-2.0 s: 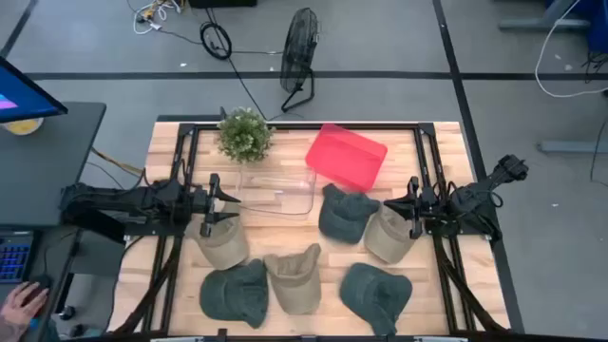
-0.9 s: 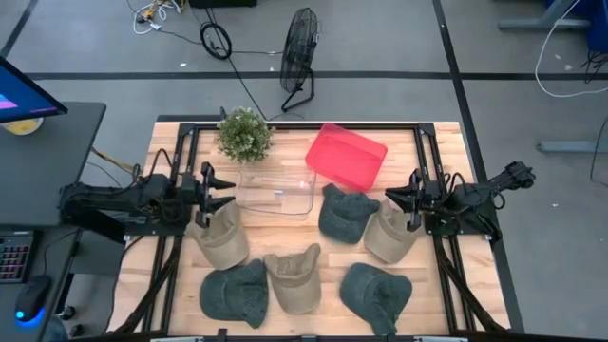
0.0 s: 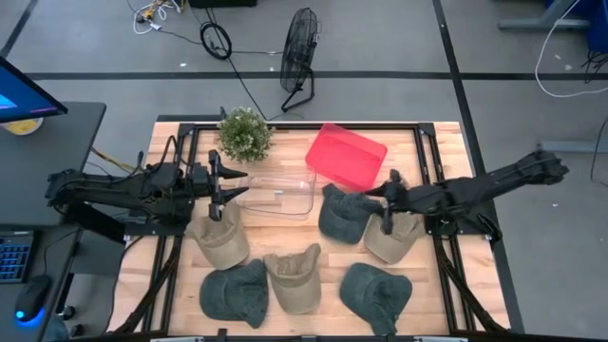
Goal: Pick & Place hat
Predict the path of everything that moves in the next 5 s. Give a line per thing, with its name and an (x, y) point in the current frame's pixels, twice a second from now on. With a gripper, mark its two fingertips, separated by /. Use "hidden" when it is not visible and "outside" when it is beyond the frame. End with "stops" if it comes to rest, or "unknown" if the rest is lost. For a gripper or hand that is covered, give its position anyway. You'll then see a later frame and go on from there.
dark green cap: (346, 215) (346, 215) (346, 215) (346, 217) (345, 216) (344, 216) (345, 215) (346, 215) (349, 189) (353, 157) (354, 147)
robot's right gripper: (359, 205)/(362, 194) (341, 205)/(345, 196) (345, 209)/(346, 209) (335, 205)/(335, 204) (338, 220)/(339, 213) (336, 221)/(340, 209) (338, 217)/(343, 205) (339, 214)/(339, 213) (340, 208)/(340, 207) (350, 162)/(350, 162) (355, 157)/(355, 157)

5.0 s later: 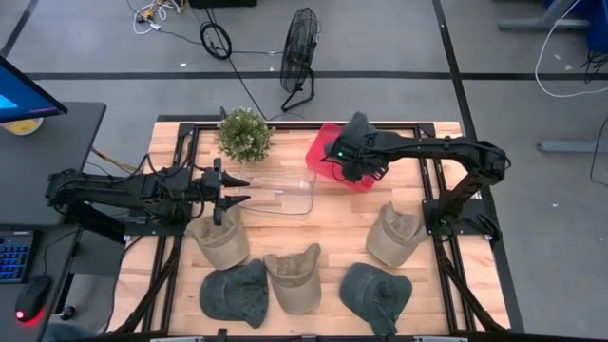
dark green cap: (354, 147) (348, 158) stops
dark green cap: (375, 296) (375, 296) (375, 296) (375, 296) (375, 296) (375, 296) (374, 298) (369, 288) (359, 232) (350, 153) (349, 157)
robot's right gripper: (355, 157)/(355, 157) (347, 168)/(346, 168) (348, 161)/(345, 155) (353, 175)/(349, 164) (365, 252)/(360, 241) (383, 288)/(378, 276) (378, 288)/(374, 280) (373, 277)/(373, 276) (366, 216)/(366, 216) (360, 146)/(360, 146) (355, 145)/(355, 145)

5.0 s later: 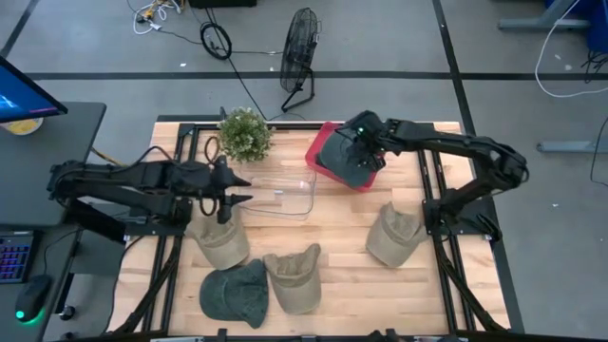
robot's left gripper: (250, 186)/(252, 198) (250, 189)/(252, 199) (250, 189)/(252, 199) (250, 189)/(252, 199) (250, 192)/(252, 202) (250, 192)/(252, 202) (250, 192)/(253, 202) (250, 206)/(251, 217) (255, 246)/(256, 257) (248, 265)/(251, 275) (234, 278)/(239, 286)
robot's right gripper: (355, 145)/(355, 145) (350, 143)/(349, 141) (358, 139)/(357, 130) (351, 148)/(352, 141) (349, 145)/(349, 144) (353, 143)/(353, 143) (353, 150)/(354, 150) (344, 148)/(346, 144) (316, 179)/(316, 169) (314, 206)/(313, 196) (314, 208)/(312, 197)

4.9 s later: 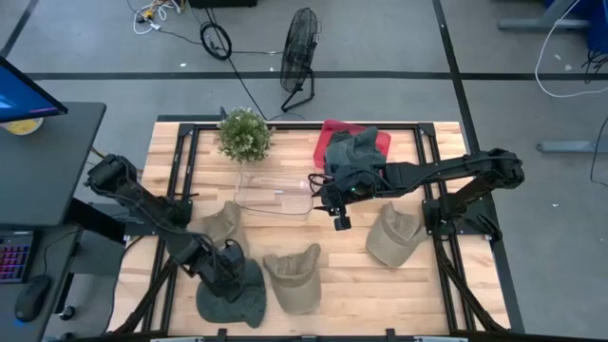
dark green cap: (233, 294) (232, 294) (233, 294) (243, 292) (277, 261) (311, 231) (311, 225) (315, 210) (334, 159) (344, 157) (354, 155)
beige cap: (295, 279) (295, 279) (295, 279) (296, 279) (305, 278) (318, 270) stops
robot's left gripper: (233, 278)/(239, 287) (228, 277)/(233, 284) (221, 281)/(231, 291) (240, 283)/(240, 284) (266, 242)/(267, 242) (303, 214)/(303, 215) (303, 207)/(304, 209) (299, 185)/(302, 195) (291, 168)/(296, 179) stops
robot's right gripper: (314, 208)/(313, 197) (313, 207)/(311, 197) (316, 210)/(314, 199) (313, 232)/(308, 222) (314, 251)/(305, 235) (310, 227)/(306, 210) (314, 215)/(312, 207) (316, 199)/(316, 196) (350, 140)/(351, 137) (351, 142)/(352, 140) (358, 140)/(358, 138)

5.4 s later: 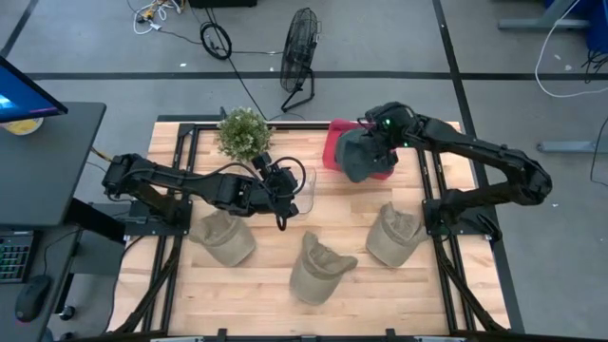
robot's left gripper: (289, 168)/(295, 179) (287, 170)/(293, 181) (287, 170)/(294, 181) (288, 171)/(294, 183) (288, 171)/(294, 183) (288, 171)/(294, 182) (251, 191)/(256, 203) (218, 210)/(226, 220) (203, 194)/(212, 201) (218, 225)/(226, 230) (220, 227)/(229, 232)
robot's right gripper: (365, 139)/(364, 137) (361, 138)/(361, 135) (372, 139)/(372, 128) (376, 135)/(379, 123) (355, 162)/(355, 160) (358, 160)/(358, 160) (367, 164)/(367, 162) (346, 186)/(348, 176) (339, 195)/(339, 183) (337, 197)/(337, 185) (333, 201)/(333, 189)

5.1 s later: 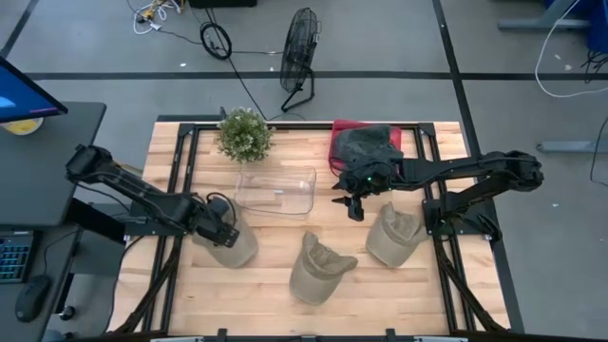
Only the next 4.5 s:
beige cap: (228, 237) (231, 240) (235, 243) (251, 213) (268, 182) (276, 178) (279, 188) stops
robot's left gripper: (221, 228)/(230, 233) (229, 232)/(236, 237) (239, 242)/(240, 242) (261, 246)/(261, 246) (274, 183)/(275, 183) (281, 180)/(282, 180) (285, 193)/(285, 193) (283, 195)/(287, 196) (282, 188)/(288, 194) (288, 198)/(291, 206)
robot's right gripper: (332, 201)/(333, 189) (331, 200)/(331, 188) (330, 200)/(330, 188) (330, 200)/(331, 188) (330, 199)/(330, 188) (330, 199)/(330, 188) (331, 200)/(331, 188) (331, 200)/(331, 188) (333, 216)/(331, 204) (341, 274)/(335, 262)

